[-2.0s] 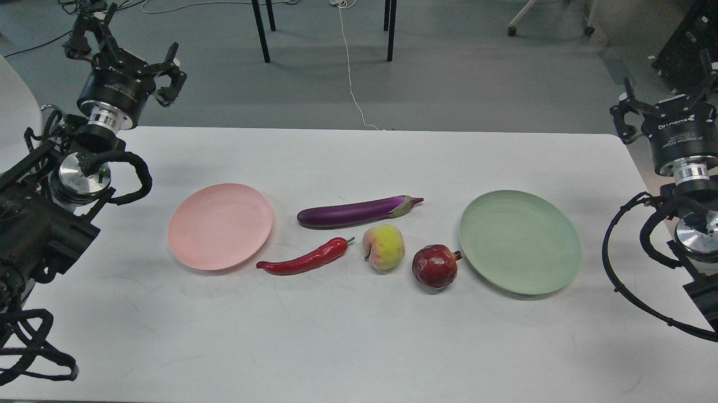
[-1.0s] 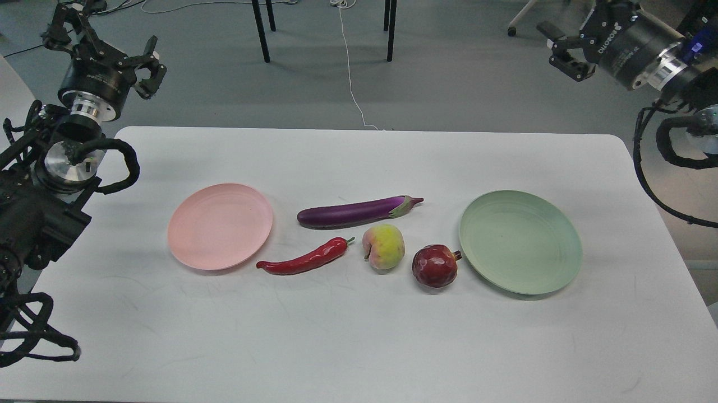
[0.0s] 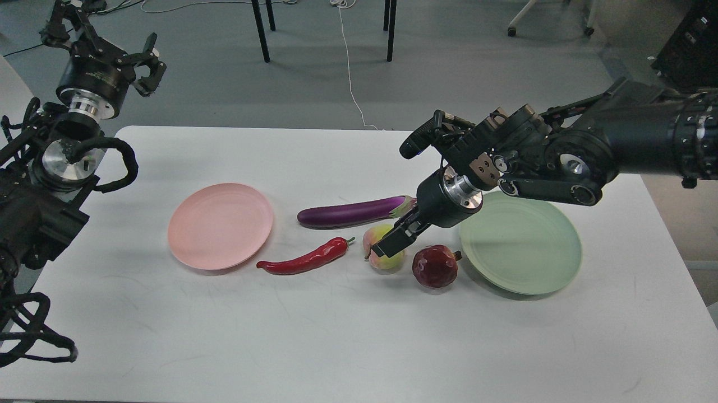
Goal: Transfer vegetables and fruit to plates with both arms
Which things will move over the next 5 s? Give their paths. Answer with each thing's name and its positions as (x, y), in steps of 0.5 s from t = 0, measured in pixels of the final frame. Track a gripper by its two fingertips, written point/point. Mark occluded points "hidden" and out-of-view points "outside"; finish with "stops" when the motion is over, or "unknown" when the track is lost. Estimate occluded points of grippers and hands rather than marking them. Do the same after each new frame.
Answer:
dark red pomegranate: (435, 266) (435, 267) (436, 271) (448, 283) (455, 290) (458, 287) (464, 246) (500, 233) (500, 232) (502, 234) (513, 238)
robot's left gripper: outside/(153, 33) outside/(141, 30) outside/(133, 25) outside/(114, 23) outside/(110, 18) outside/(102, 15) outside/(98, 11) outside/(110, 17) outside/(105, 16) stops
robot's right gripper: (377, 252)/(404, 226) (416, 270)/(437, 237) (410, 278)/(429, 249) (427, 289)/(439, 268) (428, 289)/(445, 259) (447, 296)/(457, 278) (452, 247)/(465, 230) (509, 245)/(533, 227) (495, 226)/(524, 204) (398, 233)/(424, 208) (372, 260)/(398, 236)

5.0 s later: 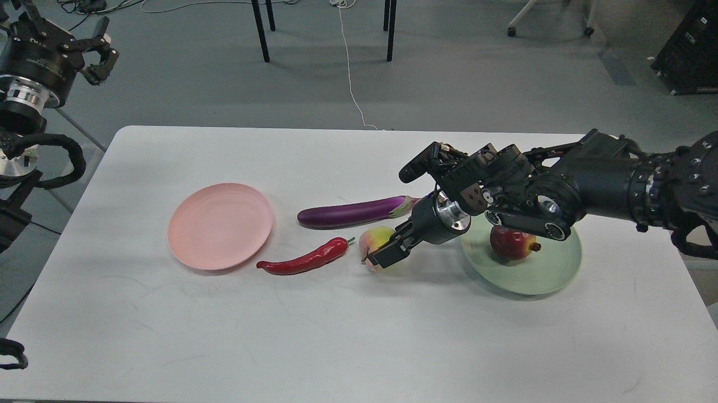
dark red pomegranate: (513, 238) (510, 236) (506, 233) (507, 233) (511, 232) (507, 230) stops
yellow-pink peach: (380, 249) (377, 250) (368, 249) (449, 201) (535, 212) (564, 231) (562, 242) stops
robot's left gripper: outside/(103, 16) outside/(99, 15) outside/(96, 15) outside/(84, 6) outside/(86, 6) outside/(85, 7) outside/(87, 6) outside/(139, 16) (289, 77)/(271, 102) (375, 232)/(351, 196) (342, 267)/(326, 237)
robot's right gripper: (374, 260)/(399, 235) (366, 262)/(390, 241) (363, 260)/(381, 244) (432, 202)/(452, 190) (532, 219)/(555, 210) (559, 235)/(590, 225) (552, 237)/(587, 226) (523, 85)/(550, 102) (576, 13)/(558, 65) (664, 64)/(611, 105) (683, 90)/(625, 124)

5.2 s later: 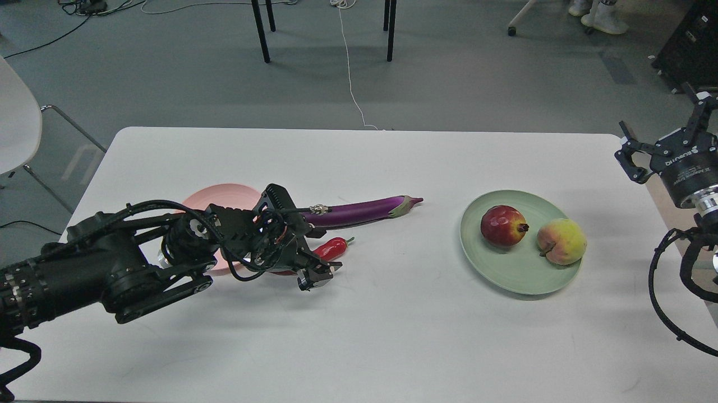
red chili pepper: (307, 260) (272, 241) (225, 216) (218, 222) (220, 231) (220, 231) (220, 231) (220, 231) (220, 231) (223, 231) (227, 231)
purple eggplant: (358, 212) (358, 212) (358, 212) (358, 212) (358, 212) (358, 212) (364, 209) (343, 184) (239, 189) (204, 211) (203, 219)
robot's left gripper: (334, 265)/(325, 248) (319, 245)/(316, 240) (238, 217)/(231, 210) (246, 232)/(220, 210) (335, 199)/(310, 172) (370, 231)/(348, 203) (351, 231)/(344, 221) (342, 191)/(337, 183) (204, 203)/(197, 196) (198, 225)/(171, 202) (212, 114)/(181, 118)
robot's right gripper: (683, 85)/(625, 120) (684, 80)/(625, 115) (691, 75)/(630, 110) (700, 66)/(637, 103) (713, 69)/(649, 106) outside/(675, 126) outside/(678, 121) outside/(681, 119) outside/(674, 116) outside/(669, 112) outside/(674, 107)

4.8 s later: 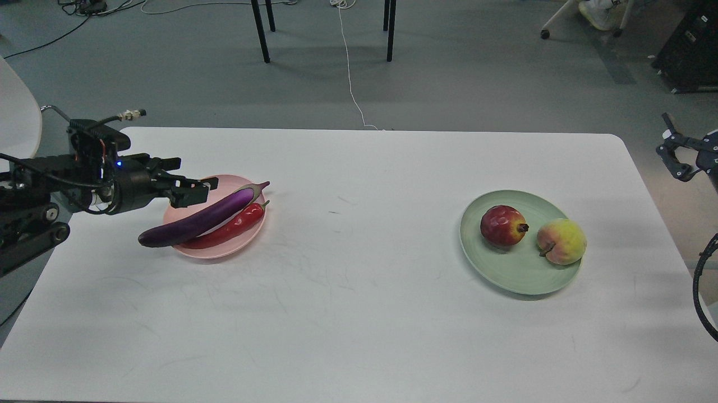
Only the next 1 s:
robot's left gripper: (216, 182)/(181, 167) (151, 1)/(164, 49) (126, 3)/(179, 42)
robot's right gripper: outside/(669, 112) outside/(703, 81) (699, 50)/(631, 78)

